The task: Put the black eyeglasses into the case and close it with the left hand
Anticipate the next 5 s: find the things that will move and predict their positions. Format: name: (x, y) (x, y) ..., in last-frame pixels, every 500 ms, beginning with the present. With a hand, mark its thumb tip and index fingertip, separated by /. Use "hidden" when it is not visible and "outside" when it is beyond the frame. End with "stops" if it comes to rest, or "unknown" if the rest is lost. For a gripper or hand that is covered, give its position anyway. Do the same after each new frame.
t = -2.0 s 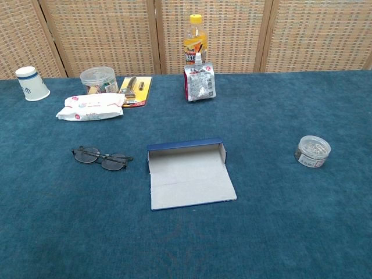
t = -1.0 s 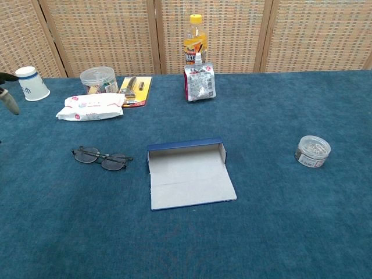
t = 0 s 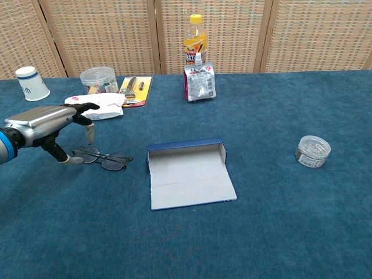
black eyeglasses: (102, 159) (102, 159) (102, 159) (99, 157) (89, 145) (104, 128) (161, 127) (193, 145) (195, 157) (195, 165) (193, 167)
left robot hand: (83, 160)/(91, 144) (90, 158)/(95, 150) (90, 157)/(92, 153) (91, 155)/(93, 153) (83, 142)/(85, 140) (98, 125)/(99, 122) (154, 123)/(154, 120) (186, 141)/(186, 137) (190, 155)/(190, 151) (190, 162)/(193, 152) (188, 165)/(196, 115)

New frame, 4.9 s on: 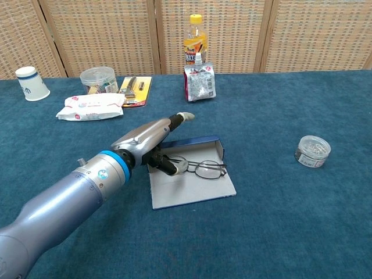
black eyeglasses: (193, 167) (193, 167) (193, 167) (187, 159) (183, 156) (183, 156) (183, 156) (183, 157) (160, 159) (93, 164) (75, 168)
blue glasses case: (188, 171) (188, 171) (188, 171) (188, 171) (188, 170) (188, 170) (188, 170) (188, 170) (159, 175) (81, 181) (64, 184)
left robot hand: (188, 163)/(194, 117) (189, 170)/(203, 110) (202, 171)/(213, 111) (196, 157)/(202, 99) (189, 149)/(191, 91) (191, 121)/(219, 102) (204, 126)/(226, 131) (210, 140)/(227, 151) (192, 146)/(199, 165) (115, 151)/(126, 170) (80, 163)/(119, 131)

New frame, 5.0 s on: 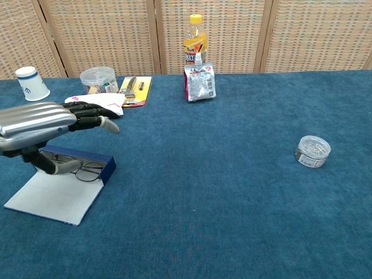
black eyeglasses: (75, 168) (75, 168) (75, 168) (75, 168) (78, 164) (82, 158) (85, 154) (84, 154) (64, 172) (31, 196) hidden
blue glasses case: (64, 184) (64, 184) (64, 184) (64, 184) (66, 179) (71, 169) (76, 161) (78, 158) (55, 173) (28, 193) (30, 189)
left robot hand: (80, 163)/(119, 131) (56, 199)/(89, 155) (41, 221)/(70, 171) (42, 219)/(65, 175) (43, 211)/(64, 178) (45, 197)/(64, 177) (51, 180)/(67, 170) (60, 169)/(67, 164) (30, 179)/(37, 177) (5, 197)/(7, 190) (21, 185)/(28, 179)

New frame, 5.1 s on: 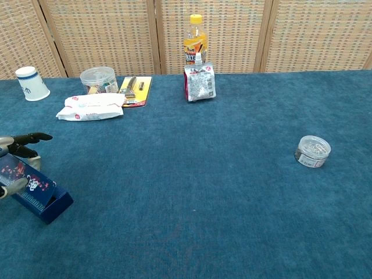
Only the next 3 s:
blue glasses case: (31, 187) (35, 188) (35, 188) (35, 188) (33, 187) (33, 184) (39, 184)
left robot hand: (27, 181)/(35, 176) (31, 171)/(59, 128) (16, 201)/(59, 137) (28, 204)/(70, 146) (27, 203)/(45, 176) (15, 183)/(33, 139) (0, 154)/(15, 88)

